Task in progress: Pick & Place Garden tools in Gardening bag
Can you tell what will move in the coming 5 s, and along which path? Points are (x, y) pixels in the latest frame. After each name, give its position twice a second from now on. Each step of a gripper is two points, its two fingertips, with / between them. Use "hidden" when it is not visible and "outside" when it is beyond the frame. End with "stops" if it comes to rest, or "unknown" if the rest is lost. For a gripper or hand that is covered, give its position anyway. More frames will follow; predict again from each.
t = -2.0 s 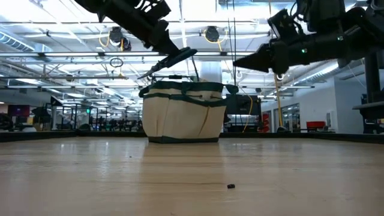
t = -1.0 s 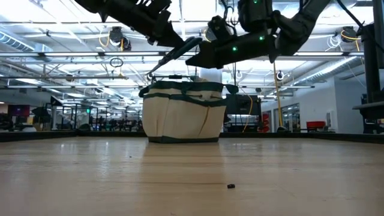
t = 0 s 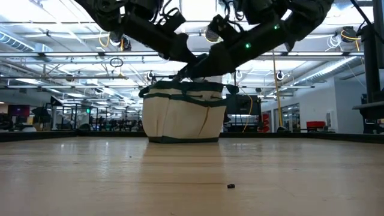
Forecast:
beige and green gardening bag: (185, 112) (180, 113) (170, 113) (164, 113) (163, 113) (163, 113) (163, 113) (160, 112) (147, 111) (137, 108) (132, 104)
dark-handled garden tool: (188, 69) (184, 85) (174, 93) (169, 95) (168, 95) (168, 95) (168, 95) (166, 94) (154, 90) (144, 84) (138, 79)
robot's left gripper: (198, 61)/(199, 61) (187, 80)/(188, 81) (182, 88)/(182, 89) (178, 88)/(178, 92) (166, 58)/(169, 61) (138, 79)/(137, 83) (155, 79)/(150, 81) (158, 88)/(153, 89) (131, 91)/(131, 91) (94, 72)/(94, 72) (110, 45)/(107, 44)
robot's right gripper: (197, 79)/(197, 79) (200, 89)/(201, 87) (198, 86)/(199, 84) (198, 85)/(199, 83) (198, 84)/(199, 82) (199, 81)/(199, 78) (200, 87)/(199, 84) (199, 85)/(198, 82) (197, 80)/(197, 77) (198, 74)/(196, 69) (198, 50)/(193, 48)

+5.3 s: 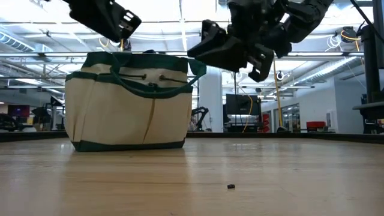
beige and green gardening bag: (129, 101) (129, 101) (130, 101) (131, 101) (131, 101) (133, 101) (139, 101) (150, 100) (155, 100) stops
dark-handled garden tool: (135, 76) (135, 76) (136, 75) (137, 74) (137, 74) (138, 74) (143, 74) (149, 74) hidden hidden hidden
robot's left gripper: (117, 40)/(115, 39) (127, 67)/(127, 66) (133, 83)/(133, 83) (139, 74)/(139, 73) (137, 72)/(137, 72) (139, 68)/(139, 68) (149, 72)/(148, 71) (153, 91)/(152, 91) (154, 66)/(153, 65) (128, 14)/(128, 13) (96, 24)/(96, 23)
robot's right gripper: (197, 59)/(192, 55) (197, 56)/(191, 52) (191, 67)/(188, 64) (191, 69)/(189, 66) (190, 67)/(188, 63) (190, 67)/(188, 63) (190, 66)/(188, 63) (190, 67)/(188, 64) (191, 65)/(190, 62) (220, 21)/(220, 22) (265, 4)/(265, 4)

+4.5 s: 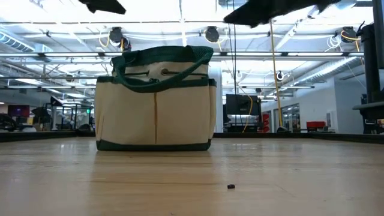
robot's left gripper: (128, 14)/(128, 13) (96, 24)/(96, 23) (80, 26)/(78, 25) (86, 35)/(85, 35) (87, 39)/(85, 38) stops
robot's right gripper: (220, 21)/(220, 22) (265, 4)/(265, 4) (289, 14)/(289, 14) (300, 22)/(300, 22) (295, 45)/(295, 45) (295, 55)/(295, 55) stops

